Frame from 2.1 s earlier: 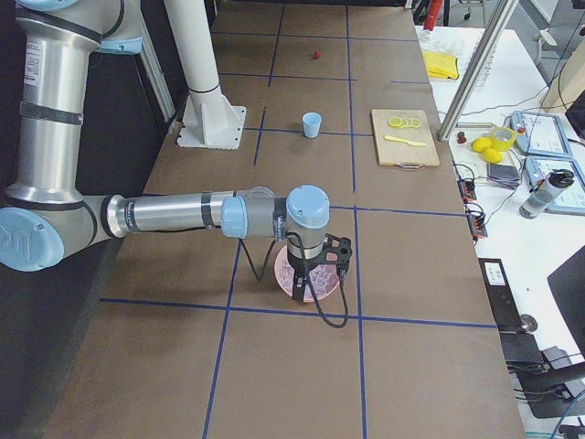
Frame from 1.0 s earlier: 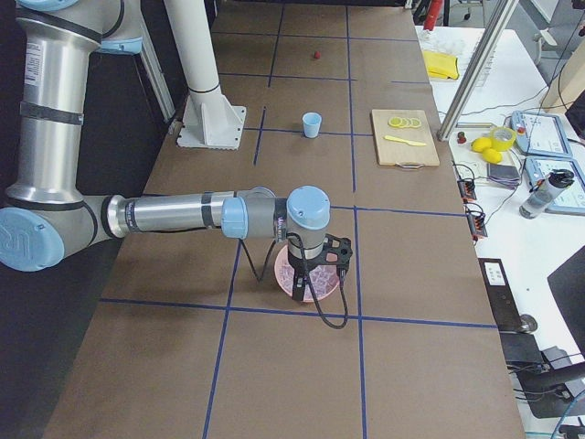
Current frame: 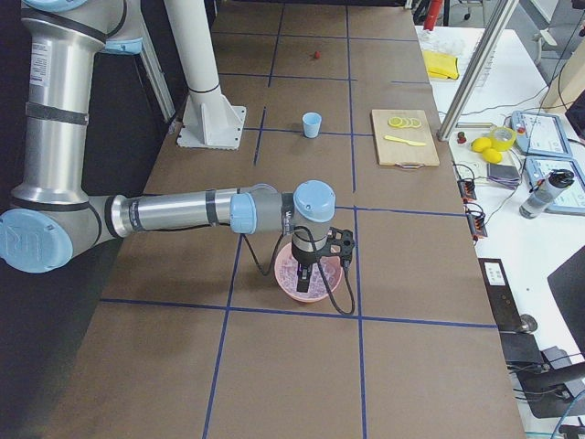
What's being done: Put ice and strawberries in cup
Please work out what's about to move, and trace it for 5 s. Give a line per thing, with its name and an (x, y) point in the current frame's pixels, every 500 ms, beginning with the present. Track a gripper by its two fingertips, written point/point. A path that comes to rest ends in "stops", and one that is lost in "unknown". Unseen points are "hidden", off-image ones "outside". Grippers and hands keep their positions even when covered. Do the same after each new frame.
robot's right gripper: (306, 258)/(303, 287) (307, 256)/(306, 285) (305, 255)/(305, 284) (306, 250)/(307, 279) (307, 234)/(306, 261) (304, 239)/(302, 262) (302, 247)/(299, 269) (301, 248)/(296, 269) (302, 248)/(297, 268) (307, 249)/(301, 268) (310, 252)/(304, 270)

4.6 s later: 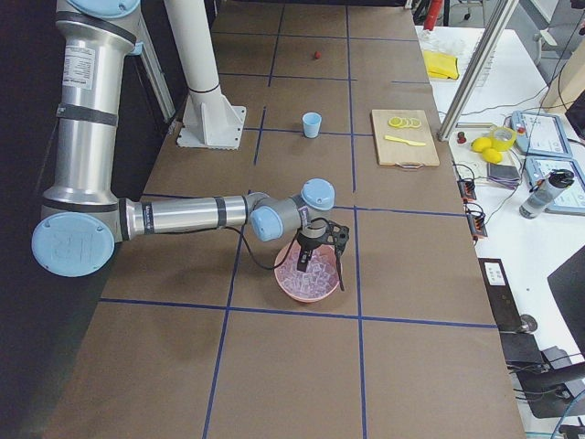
clear ice cube: (304, 265) (304, 265) (305, 259) (307, 241) (310, 222) (309, 186) (305, 135) (306, 119) (307, 111) hidden hidden
robot's right gripper: (308, 250)/(303, 269) (310, 253)/(304, 270) (309, 255)/(305, 266) (308, 255)/(306, 261) (311, 232)/(309, 238) (319, 182)/(317, 187) (312, 136)/(309, 140) (310, 117)/(307, 121) (315, 114)/(312, 117) (313, 114)/(309, 119) (314, 112)/(308, 121)

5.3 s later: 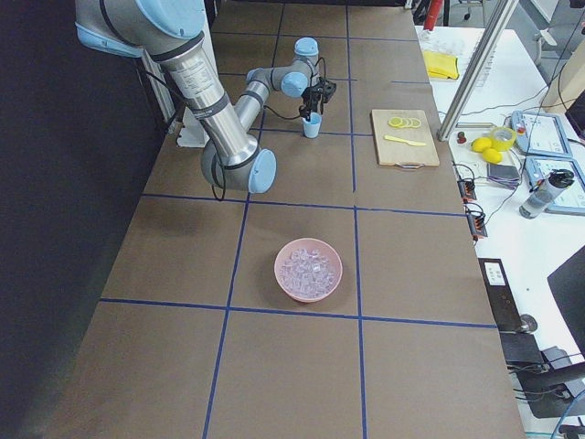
robot's right gripper: (314, 112)/(308, 121) (316, 114)/(308, 125) (312, 143)/(302, 160) (309, 187)/(307, 207) (298, 224)/(304, 249) (295, 244)/(302, 270) (299, 258)/(307, 284) (302, 262)/(309, 283) (301, 267)/(307, 287) (301, 271)/(306, 287) (302, 276)/(304, 282)

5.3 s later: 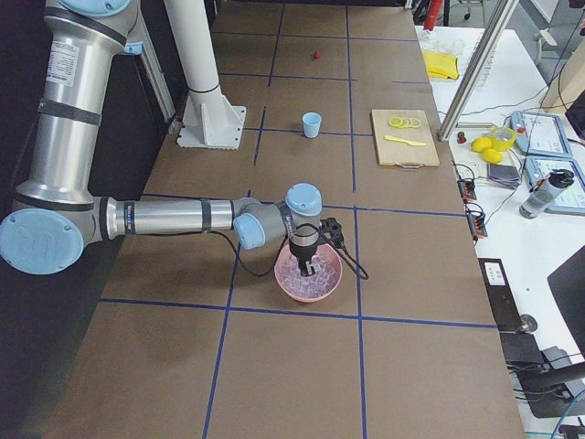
clear ice cube: (310, 271) (309, 231) (307, 190) (305, 148) (303, 110) (308, 108) (307, 113) hidden hidden hidden hidden
robot's right gripper: (302, 268)/(304, 274) (301, 235)/(302, 241) (312, 183)/(312, 189) (311, 135)/(310, 140) (309, 109)/(308, 114) (312, 109)/(311, 113) (311, 113)/(309, 117) (312, 110)/(308, 118) (319, 109)/(312, 121) (323, 130)/(315, 149) (324, 177)/(321, 199)

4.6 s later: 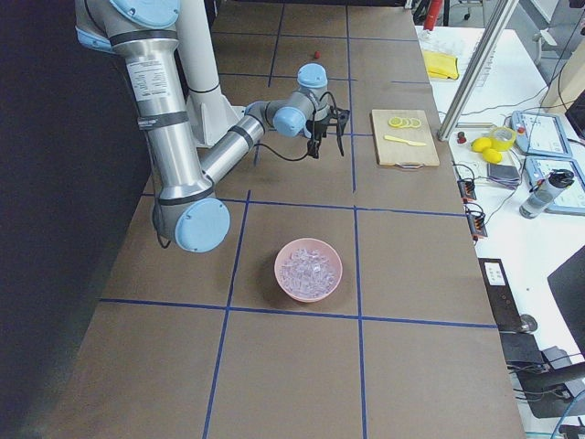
clear ice cube: (316, 273) (316, 273) (316, 273) (316, 273) (316, 273) (316, 273) (316, 273) (316, 273) (319, 262) (322, 211) (322, 166)
robot's right gripper: (323, 139)/(316, 159) (323, 188)/(321, 210) (321, 227)/(322, 252) (318, 243)/(318, 268) (315, 250)/(315, 275) (312, 255)/(312, 278) (312, 261)/(312, 277) (311, 266)/(311, 274) (316, 264)/(316, 270) (323, 225)/(323, 231) (321, 154)/(320, 159)

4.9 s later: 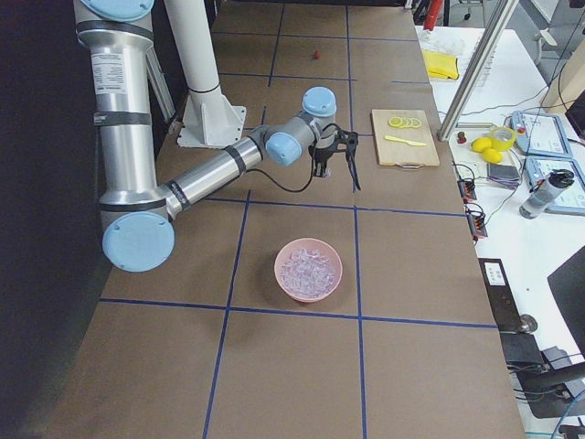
clear ice cube: (324, 172) (314, 146) (305, 120) (302, 108) (304, 112) hidden hidden hidden hidden hidden hidden
robot's left gripper: outside outside outside outside outside outside outside outside outside (318, 13)/(315, 20) (320, 32)/(317, 39)
robot's right gripper: (322, 169)/(321, 175) (311, 121)/(309, 126) (305, 106)/(303, 110) (309, 109)/(307, 113) (311, 110)/(308, 115) (312, 108)/(307, 117) (318, 105)/(310, 120) (324, 132)/(316, 152) (324, 174)/(321, 199) (321, 213)/(324, 239) (319, 235)/(325, 263)

